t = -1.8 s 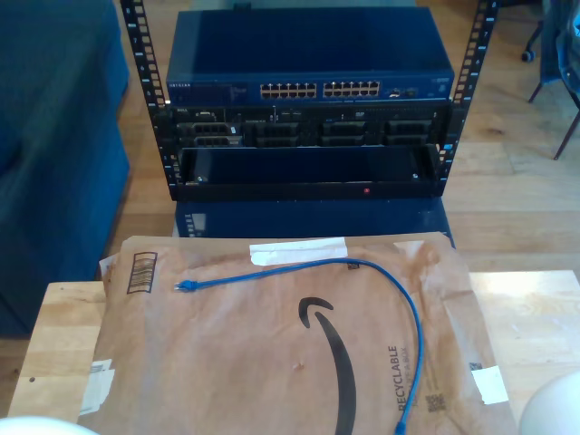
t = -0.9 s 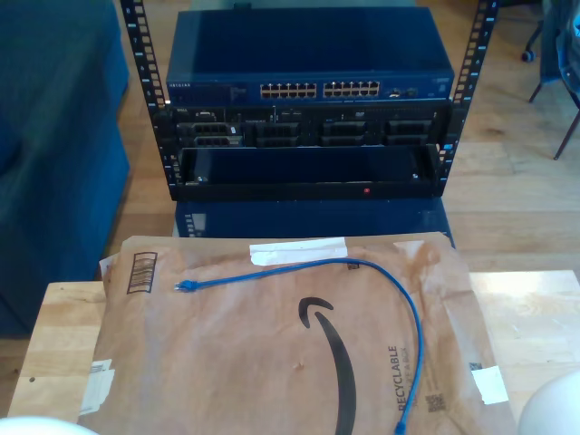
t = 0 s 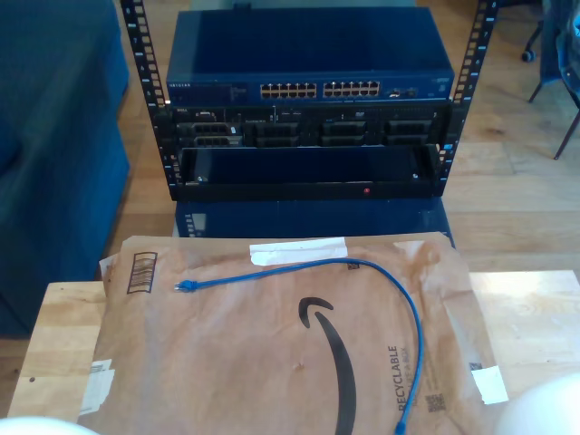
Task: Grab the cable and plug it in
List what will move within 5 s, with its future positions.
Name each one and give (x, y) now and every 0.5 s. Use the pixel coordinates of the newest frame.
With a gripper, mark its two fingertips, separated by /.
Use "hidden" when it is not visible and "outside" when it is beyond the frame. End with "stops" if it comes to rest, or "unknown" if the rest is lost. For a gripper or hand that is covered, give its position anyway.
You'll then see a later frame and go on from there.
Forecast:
blue ethernet cable: (333, 301) (333, 301) (333, 301) (333, 301) (333, 301) (333, 301) (333, 301) (333, 301) (333, 303) (370, 309) (417, 316)
robot's left gripper: outside outside outside outside outside outside/(3, 354) (7, 393)/(20, 344) (14, 390)/(26, 342) (14, 389)/(25, 342) (13, 389)/(25, 341) (17, 380)/(27, 331)
robot's right gripper: outside outside outside outside (398, 241)/(410, 292) (260, 264)/(266, 313) (211, 259)/(210, 305) (206, 261)/(205, 299) (200, 276)/(200, 303) (202, 283)/(203, 295) (215, 263)/(216, 270)

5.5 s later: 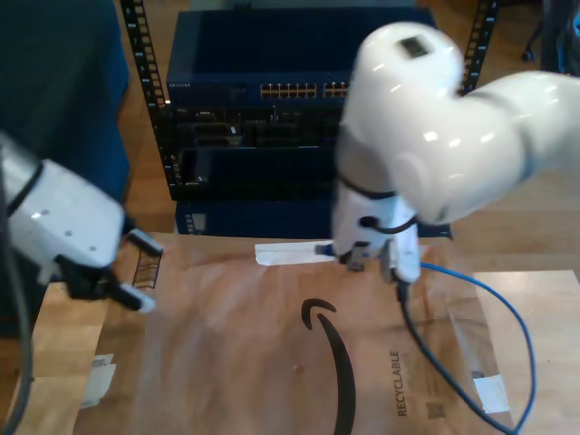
blue ethernet cable: (464, 323) (447, 317) (428, 311) (411, 306) (403, 306) (403, 307) (402, 308) (400, 307) (393, 300) (392, 287) (393, 278)
robot's left gripper: (137, 302)/(146, 254) (260, 238)/(272, 184) (278, 224)/(296, 172) (278, 226)/(297, 174) (284, 225)/(298, 189) (286, 206)/(294, 183) (289, 206)/(294, 190) (292, 205)/(294, 199) (286, 195)/(288, 189) (271, 177)/(274, 174) (271, 157)/(275, 154)
robot's right gripper: (345, 248)/(345, 257) (349, 237)/(348, 246) (332, 224)/(331, 232) (328, 207)/(326, 215) (325, 204)/(323, 212) (325, 205)/(323, 214) (324, 204)/(322, 213) (323, 206)/(321, 215) (341, 127)/(338, 200) (352, 75)/(370, 168) (330, 75)/(341, 174)

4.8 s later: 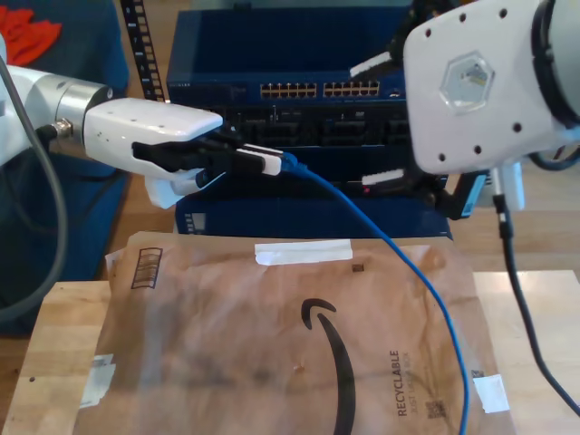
blue ethernet cable: (397, 283) (388, 272) (384, 249) (383, 252) (382, 254) (383, 253) (395, 250) (434, 257) (496, 280) (557, 304) (569, 326)
robot's left gripper: (270, 168)/(274, 166) (258, 147)/(263, 146) (237, 112)/(242, 111) (231, 122)/(238, 121) (227, 123)/(234, 122) (225, 120)/(233, 119) (226, 121)/(233, 120) (195, 115)/(240, 109) (168, 133)/(203, 123) (88, 240)/(109, 211) outside
robot's right gripper: (365, 76)/(376, 173) (320, 62)/(332, 164) (300, 55)/(305, 162) (277, 69)/(283, 149) (261, 89)/(265, 142) (257, 97)/(261, 135) (256, 101)/(258, 132) (255, 109)/(256, 122) (316, 106)/(316, 118) (481, 206)/(481, 215) (533, 278)/(535, 286)

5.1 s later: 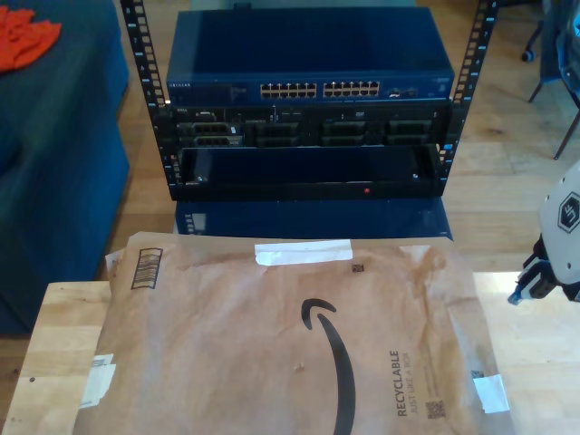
blue ethernet cable: (571, 331) (569, 348) (566, 362) (566, 351) (559, 320) (543, 284) (526, 279) (511, 281) (505, 275) (487, 250) (474, 252)
robot's right gripper: (533, 285)/(535, 292) (530, 320)/(533, 328) (528, 335)/(530, 343) (525, 329)/(526, 336) (491, 257)/(491, 265) (458, 154)/(458, 162) (430, 136)/(431, 144) (417, 130)/(417, 138) (408, 128)/(409, 136) (413, 89)/(412, 96) (422, 100)/(420, 106)

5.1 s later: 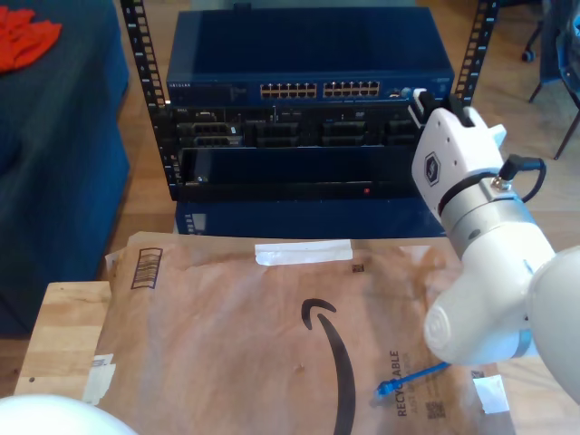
blue ethernet cable: (471, 252) (464, 251) (458, 249) (444, 249) (435, 247) (431, 244) (430, 242) (429, 240) (428, 237) stops
robot's right gripper: (423, 99)/(421, 106) (420, 105)/(418, 110) (411, 105)/(409, 111) (390, 101)/(389, 106) (380, 102)/(379, 107) (377, 100)/(376, 105) (377, 100)/(376, 105) (374, 98)/(374, 102) (380, 100)/(379, 105) (377, 94)/(376, 98) (375, 95)/(374, 99)

